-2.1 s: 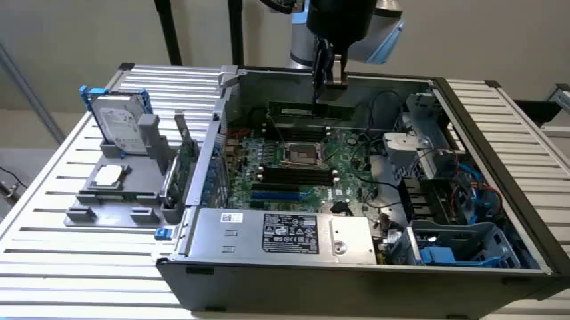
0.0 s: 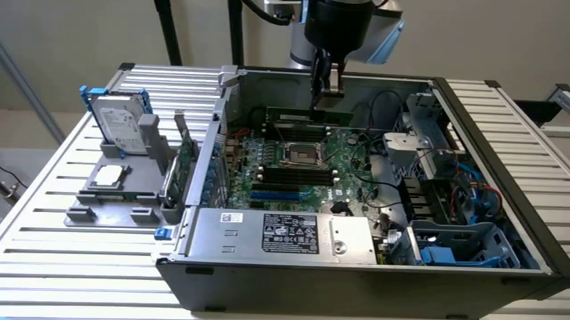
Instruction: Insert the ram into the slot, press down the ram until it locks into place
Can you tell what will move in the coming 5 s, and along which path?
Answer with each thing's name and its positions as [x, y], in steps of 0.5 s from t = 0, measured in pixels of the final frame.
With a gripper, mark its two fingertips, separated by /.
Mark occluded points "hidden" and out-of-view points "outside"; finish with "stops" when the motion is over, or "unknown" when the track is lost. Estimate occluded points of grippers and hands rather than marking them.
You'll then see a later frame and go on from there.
green RAM stick: [309, 116] [308, 121] [307, 125] [307, 130] [306, 134] [306, 138] [306, 142] [305, 146] [304, 150] [302, 154] [301, 157]
gripper: [315, 115]/[316, 117] [314, 120]/[314, 121] [313, 125]/[313, 126] [312, 129]/[313, 130] [312, 133]/[312, 135] [311, 138]/[312, 139] [311, 142]/[311, 143] [310, 146]/[310, 147] [309, 150]/[309, 151] [308, 154]/[308, 156] [306, 158]/[306, 159]

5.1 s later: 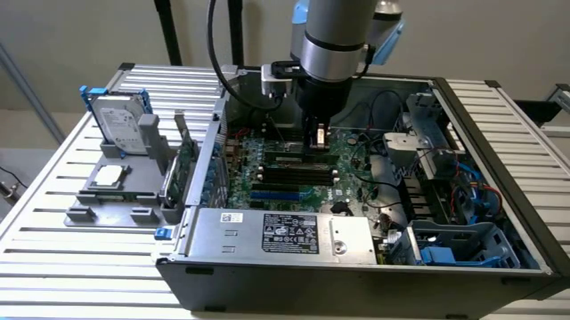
green RAM stick: [301, 158] [300, 160] [299, 162] [299, 164] [298, 166] stops
gripper: [305, 159]/[306, 160] [302, 162]/[303, 163] [301, 165]/[301, 166] [301, 168]/[301, 169] [301, 169]/[301, 170] stops

